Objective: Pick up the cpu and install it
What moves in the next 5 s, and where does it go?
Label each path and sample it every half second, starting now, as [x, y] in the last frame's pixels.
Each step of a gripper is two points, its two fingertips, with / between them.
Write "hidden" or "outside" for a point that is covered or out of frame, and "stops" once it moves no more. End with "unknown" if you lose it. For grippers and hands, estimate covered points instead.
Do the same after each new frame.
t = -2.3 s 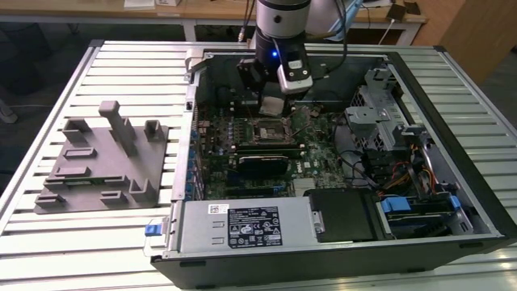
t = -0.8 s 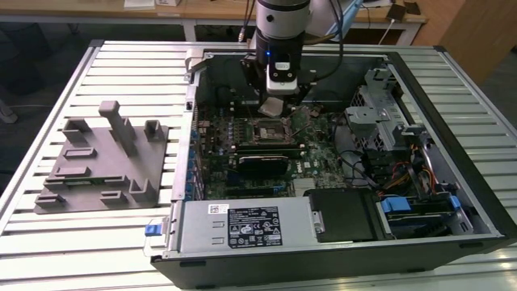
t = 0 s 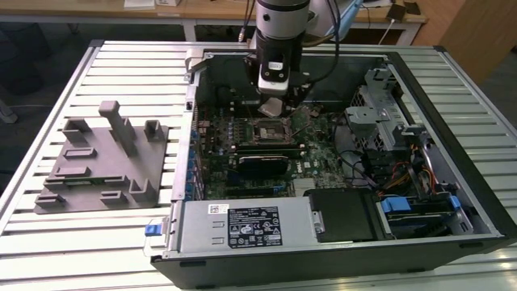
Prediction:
gripper: [283, 118]/[266, 108] [283, 119]/[267, 108] [283, 120]/[268, 108] [282, 120]/[269, 108] [282, 121]/[270, 108] [281, 122]/[271, 108] [280, 123]/[272, 109] [279, 124]/[273, 109] [278, 126]/[274, 111] [278, 128]/[273, 113] [277, 130]/[274, 115]

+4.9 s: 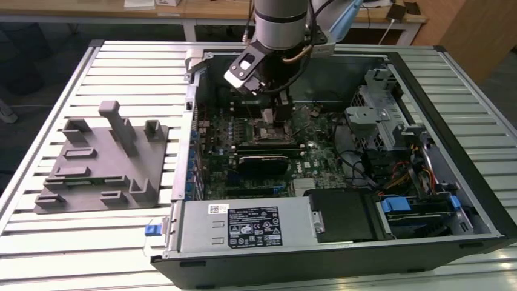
silver square CPU: [271, 114] [271, 117] [271, 120] [271, 122] [271, 123] stops
gripper: [277, 129]/[274, 114] [277, 132]/[274, 117] [276, 135]/[273, 120] [276, 136]/[273, 121] stops

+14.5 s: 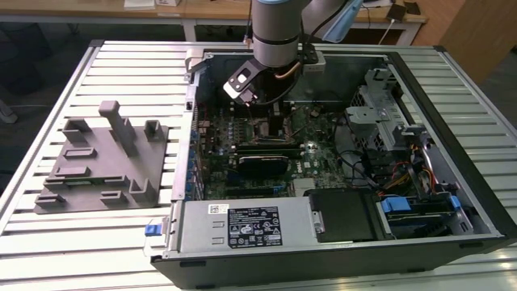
gripper: [273, 137]/[271, 120] [273, 135]/[271, 123] [272, 133]/[272, 126] [272, 130]/[272, 129] [272, 129]/[272, 129] [272, 131]/[272, 130] [271, 131]/[271, 131] [271, 132]/[271, 132] [271, 132]/[271, 132] [272, 130]/[272, 130] [272, 127]/[272, 126]

